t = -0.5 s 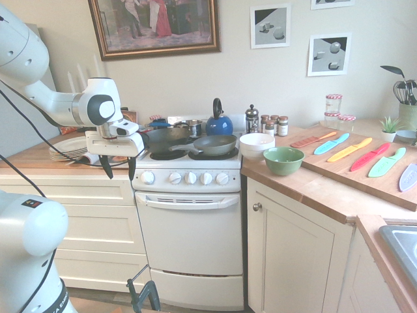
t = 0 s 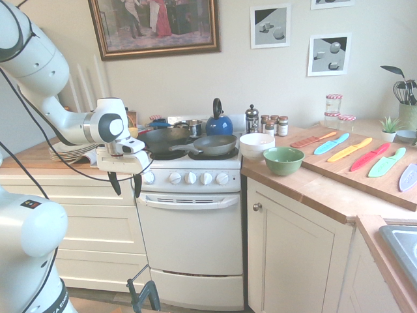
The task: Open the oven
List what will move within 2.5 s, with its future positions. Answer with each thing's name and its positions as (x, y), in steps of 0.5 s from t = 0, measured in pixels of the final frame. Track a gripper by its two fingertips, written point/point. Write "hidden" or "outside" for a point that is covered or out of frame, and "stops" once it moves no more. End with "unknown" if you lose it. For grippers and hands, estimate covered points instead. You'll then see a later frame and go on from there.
white oven door: (192, 233) (192, 233) (192, 233) (192, 233) (189, 241) (188, 249)
robot gripper: (119, 195)/(137, 198) (149, 205)/(165, 208) (159, 206)/(175, 208) (164, 204)/(181, 205) (160, 226)/(179, 227) (155, 246)/(175, 248)

